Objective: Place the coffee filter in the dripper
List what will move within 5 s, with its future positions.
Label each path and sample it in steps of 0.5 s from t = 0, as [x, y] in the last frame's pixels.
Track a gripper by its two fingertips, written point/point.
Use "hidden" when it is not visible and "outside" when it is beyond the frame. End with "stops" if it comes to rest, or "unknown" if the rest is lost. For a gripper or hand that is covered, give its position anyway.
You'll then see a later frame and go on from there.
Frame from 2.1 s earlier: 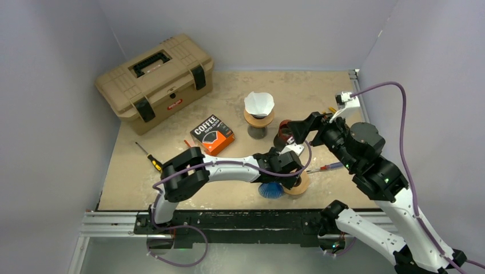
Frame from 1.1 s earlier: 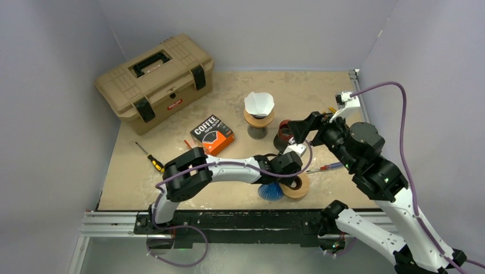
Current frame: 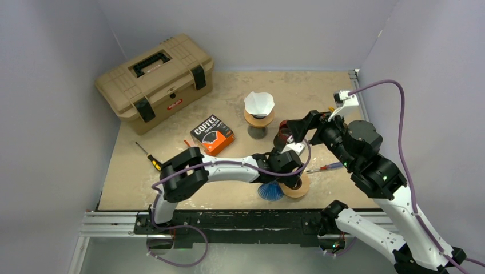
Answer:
wooden ring holder: [294, 184] [294, 185] [302, 177] [294, 165] [267, 151] [252, 145] [238, 138] [237, 136] [238, 136] [245, 131] [259, 123]
robot's left gripper: [277, 169]/[294, 179] [283, 175]/[290, 180] [288, 174]/[296, 179] [287, 158]/[294, 162] [247, 142]/[256, 143] [216, 132]/[225, 132] [220, 134]/[229, 134] [224, 132]/[233, 133] [224, 132]/[237, 133] [223, 133]/[245, 137] [216, 129]/[239, 133]
robot's right gripper: [288, 120]/[309, 117] [287, 120]/[308, 117] [287, 119]/[308, 116] [280, 118]/[301, 114] [274, 120]/[294, 116] [258, 130]/[275, 125] [248, 136]/[259, 131] [246, 136]/[247, 135] [247, 135]/[248, 135] [250, 133]/[251, 133] [267, 123]/[268, 123]

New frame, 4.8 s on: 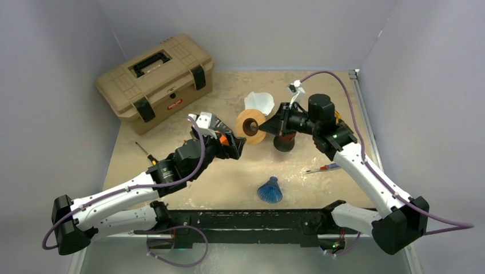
wooden ring holder: [251, 126] [270, 118] [299, 111] [296, 119] [293, 122] [289, 124] stops
robot's left gripper: [222, 132]/[244, 137] [210, 125]/[232, 126] [206, 129]/[227, 129] [207, 132]/[228, 132] [209, 134]/[229, 134] [211, 136]/[231, 136] [211, 136]/[231, 136] [211, 137]/[231, 137] [214, 139]/[234, 140] [235, 153]/[254, 159] [246, 158]/[264, 166]
robot's right gripper: [260, 126]/[261, 126] [279, 119]/[280, 119] [308, 113]/[309, 113] [305, 121]/[306, 122] [300, 125]/[301, 126] [298, 125]/[299, 125] [297, 127]/[298, 127] [297, 126]/[301, 129] [298, 123]/[306, 128] [296, 127]/[302, 132] [295, 127]/[297, 129]

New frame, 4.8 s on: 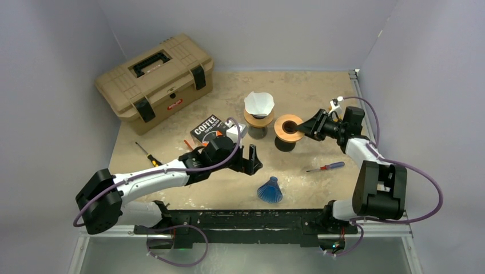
blue ribbed cone dripper: [271, 191] [271, 191] [271, 191] [272, 189] [273, 187] [268, 175] [254, 155] [239, 145] [231, 140] stops
robot's left gripper: [243, 157]/[261, 164] [247, 161]/[265, 171] [250, 177]/[265, 194] [259, 181]/[266, 189] [265, 183]/[265, 184] [263, 174]/[264, 175] [240, 151]/[241, 151] [227, 142]/[228, 142] stops
robot's right gripper: [295, 127]/[299, 130] [294, 127]/[297, 130] [298, 124]/[308, 130] [302, 116]/[313, 122] [301, 113]/[312, 118] [285, 112]/[297, 114] [278, 111]/[293, 110] [251, 124]/[265, 119] [232, 140]/[245, 135] [237, 134]/[252, 129] [239, 136]/[246, 133]

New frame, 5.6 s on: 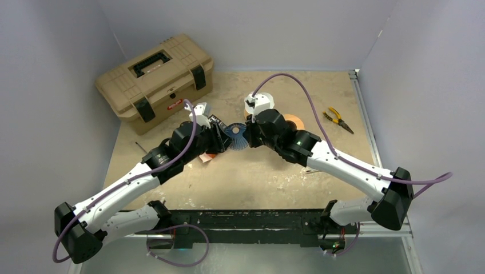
blue ribbed cone dripper: [237, 136] [241, 132] [242, 142] [248, 145] [262, 142] [276, 140] [284, 135] [293, 127] [300, 119] [298, 122] [295, 124]
robot's left gripper: [226, 139]/[233, 139] [219, 133]/[239, 134] [208, 129]/[227, 130] [204, 132]/[224, 132] [209, 138]/[230, 138] [212, 139]/[233, 139] [214, 139]/[235, 139] stops
robot's right gripper: [245, 133]/[245, 133] [248, 130]/[248, 130] [248, 139]/[248, 139] [251, 149]/[251, 149] [264, 143]/[264, 143] [281, 140]/[281, 140] [292, 136]/[293, 136] [300, 126]/[301, 126] [306, 123]/[306, 123] [303, 126]/[303, 126] [301, 127]/[301, 127]

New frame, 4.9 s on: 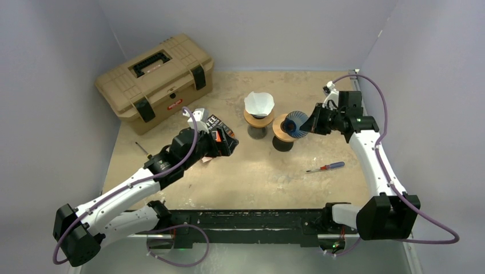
robot's left gripper: [217, 140]/[237, 141] [217, 141]/[237, 142] [217, 142]/[237, 143] [217, 141]/[237, 142] [217, 141]/[237, 141] [217, 142]/[237, 142] [216, 141]/[236, 141] [216, 141]/[235, 141] [216, 142]/[236, 142] [216, 146]/[236, 144] [209, 150]/[229, 145]
robot's right gripper: [301, 128]/[302, 128] [300, 129]/[300, 129] [295, 127]/[304, 129] [294, 118]/[306, 120] [295, 114]/[303, 115] [294, 113]/[301, 114] [289, 113]/[295, 114] [288, 113]/[298, 114] [291, 106]/[308, 107] [292, 102]/[311, 102] [282, 102]/[300, 100]

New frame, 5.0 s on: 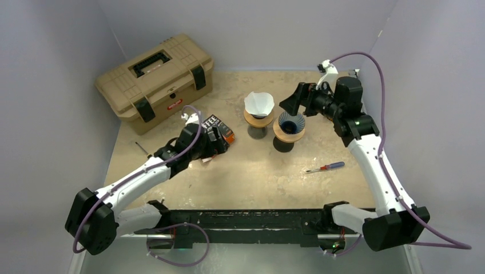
orange and black coffee filter box: [212, 135] [212, 135] [213, 135] [214, 135] [214, 135] [214, 135] [217, 142] [227, 153] [235, 157] stops
robot's left gripper: [209, 150]/[228, 145] [202, 151]/[214, 141] [205, 147]/[213, 141] [206, 149]/[211, 144] [205, 144]/[209, 140] [207, 142]/[207, 142] [207, 148]/[208, 148] [219, 161]/[219, 161] [214, 159]/[224, 156] [210, 156]/[220, 152] [207, 154]/[216, 151]
robot's right gripper: [281, 103]/[298, 101] [265, 107]/[282, 102] [264, 108]/[280, 103] [264, 108]/[279, 103] [263, 109]/[279, 104] [263, 109]/[279, 104] [264, 108]/[280, 104] [264, 109]/[280, 104] [264, 109]/[281, 104] [262, 110]/[279, 105] [231, 133]/[247, 122]

